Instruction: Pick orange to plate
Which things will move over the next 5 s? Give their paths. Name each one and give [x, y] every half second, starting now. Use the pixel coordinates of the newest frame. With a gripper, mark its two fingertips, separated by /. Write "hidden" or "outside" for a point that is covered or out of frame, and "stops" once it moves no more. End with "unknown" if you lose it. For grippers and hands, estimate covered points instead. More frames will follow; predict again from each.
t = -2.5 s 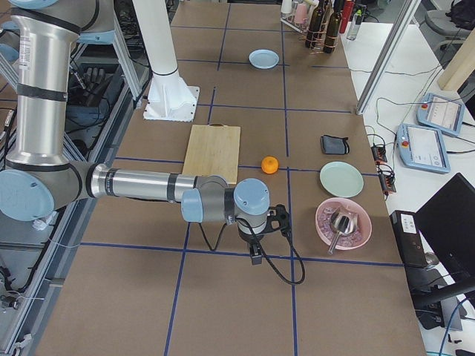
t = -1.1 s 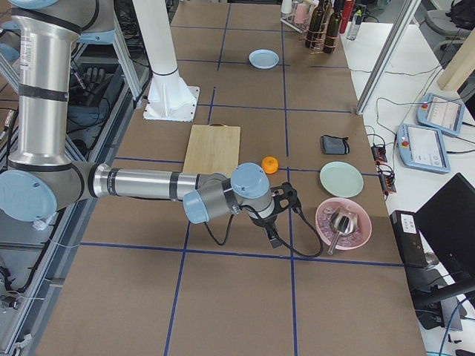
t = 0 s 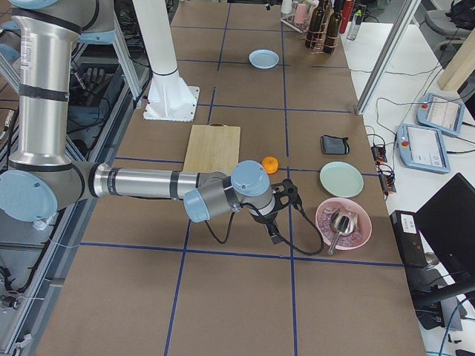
light blue plate: [263, 59] [263, 59] [263, 59] [263, 59] [266, 60] [272, 66] [277, 73] [272, 86] [266, 98] [263, 105] [263, 105]
robot's left gripper: [272, 7]/[269, 11] [268, 31]/[269, 34] [267, 47]/[268, 51] [265, 50]/[267, 54] [266, 53]/[266, 53] [268, 54]/[268, 54] [276, 65]/[276, 65] [270, 87]/[270, 87] [264, 94]/[264, 94] [264, 90]/[264, 94] [273, 60]/[271, 68]
robot's right gripper: [266, 213]/[277, 237] [266, 214]/[276, 238] [266, 214]/[276, 238] [265, 215]/[276, 239] [266, 215]/[276, 239] [266, 214]/[276, 238] [266, 214]/[276, 238] [266, 215]/[276, 239] [265, 216]/[275, 240] [266, 214]/[276, 238] [268, 202]/[280, 225]

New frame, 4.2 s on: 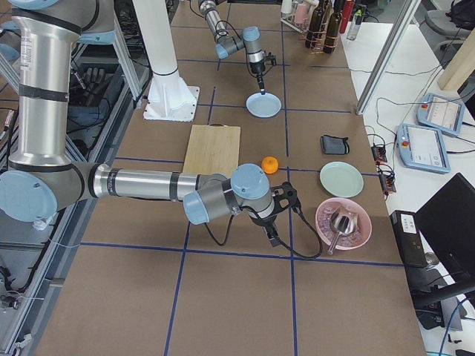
orange: [269, 165] [269, 165] [269, 165] hidden hidden [269, 165] [269, 165] [269, 165] [270, 162] [271, 152] [268, 130]
robot's left gripper: [263, 94]/[263, 95] [267, 79]/[266, 86] [280, 39]/[276, 47] [281, 2]/[275, 10] outside outside stops
robot's right gripper: [265, 215]/[276, 239] [267, 208]/[278, 232] [268, 201]/[280, 223] [273, 186]/[285, 208] [278, 161]/[289, 181] [277, 148]/[285, 164] [271, 151]/[278, 166] [268, 157]/[275, 171] [266, 160]/[273, 173] [272, 147]/[278, 157] [271, 110]/[274, 120]

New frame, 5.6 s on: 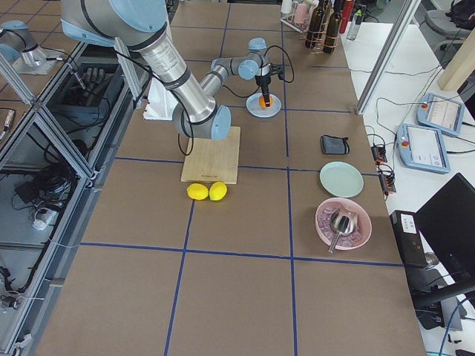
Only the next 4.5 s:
robot's right gripper: [267, 99]/[268, 107] [265, 100]/[266, 108] [267, 95]/[269, 105] [285, 94]/[290, 105] [300, 115]/[311, 129] [296, 170]/[309, 188] [264, 223]/[269, 248] [256, 228]/[259, 254] stops

